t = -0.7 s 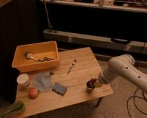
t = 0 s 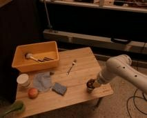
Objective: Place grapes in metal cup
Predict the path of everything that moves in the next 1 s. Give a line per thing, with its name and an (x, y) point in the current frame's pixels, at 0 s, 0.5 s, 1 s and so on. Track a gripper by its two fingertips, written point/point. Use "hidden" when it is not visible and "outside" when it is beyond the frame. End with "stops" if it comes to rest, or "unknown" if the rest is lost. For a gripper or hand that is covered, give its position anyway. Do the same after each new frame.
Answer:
robot's right gripper: (94, 83)/(95, 82) (94, 83)/(95, 83) (92, 87)/(97, 80)

